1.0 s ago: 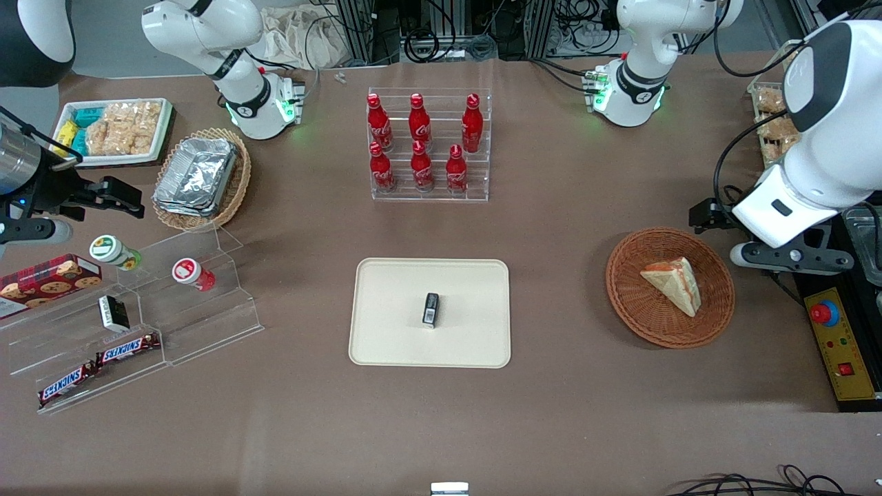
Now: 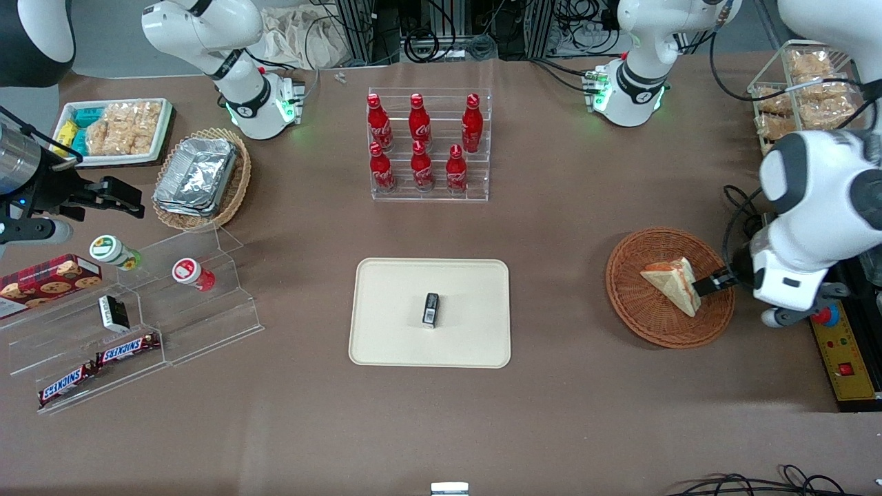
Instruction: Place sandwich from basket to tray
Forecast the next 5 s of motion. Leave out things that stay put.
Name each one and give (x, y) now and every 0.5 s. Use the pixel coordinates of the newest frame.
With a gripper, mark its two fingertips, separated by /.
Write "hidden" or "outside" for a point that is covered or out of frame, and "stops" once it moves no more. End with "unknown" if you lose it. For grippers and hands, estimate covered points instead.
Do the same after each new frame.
triangular sandwich: (674, 284) (674, 284) (674, 284) (675, 285) (677, 287) hidden hidden hidden hidden hidden (481, 317)
right gripper: (695, 284)/(699, 293) (659, 283)/(666, 292) (661, 286)/(669, 296) (667, 286)/(675, 297) (636, 283)/(643, 295) (562, 281)/(569, 292) (488, 278)/(494, 290) (470, 289)/(477, 300) (488, 293)/(494, 304) (569, 282)/(573, 294) (651, 271)/(652, 283)

